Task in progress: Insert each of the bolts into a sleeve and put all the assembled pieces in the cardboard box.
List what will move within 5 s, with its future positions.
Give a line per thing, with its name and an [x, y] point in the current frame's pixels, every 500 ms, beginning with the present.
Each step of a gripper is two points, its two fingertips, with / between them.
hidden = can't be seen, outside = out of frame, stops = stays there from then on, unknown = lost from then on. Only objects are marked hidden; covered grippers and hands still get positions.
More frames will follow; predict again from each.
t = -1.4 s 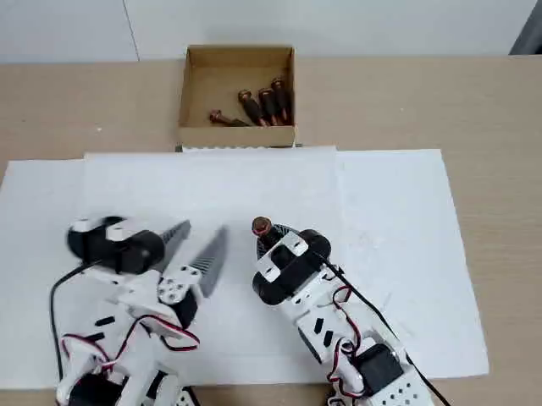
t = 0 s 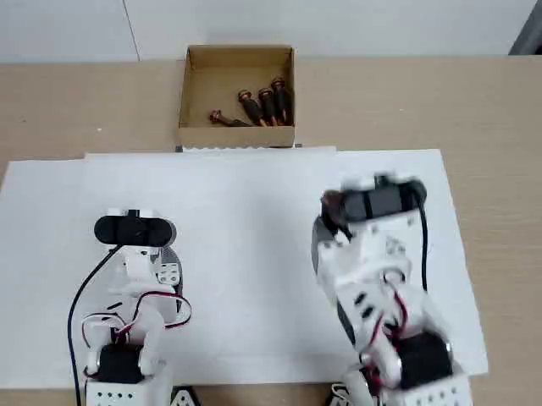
copper bolt with black sleeve: [336, 215] [309, 152] [286, 95] [271, 74] [264, 91] [258, 109] stops
right gripper: [322, 217]/[340, 211] [299, 158]/[317, 154] [278, 105]/[295, 100] [264, 80]/[281, 74] [262, 82]/[282, 74] [261, 85]/[283, 74] [302, 74]/[320, 65] [350, 115]/[369, 110] [351, 183]/[367, 180] [346, 238]/[358, 235] [346, 261]/[356, 258]

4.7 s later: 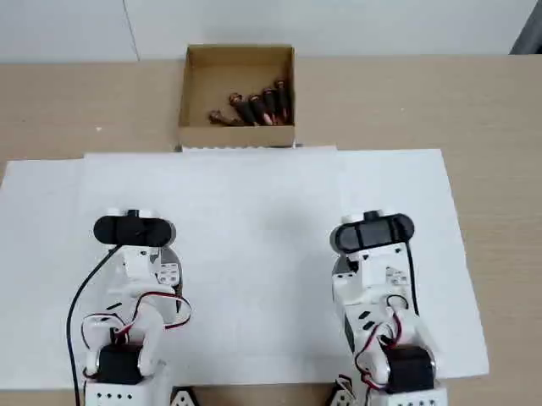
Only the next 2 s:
right gripper: [342, 256]/[352, 253] [349, 264]/[358, 261] [358, 257]/[367, 255] stops

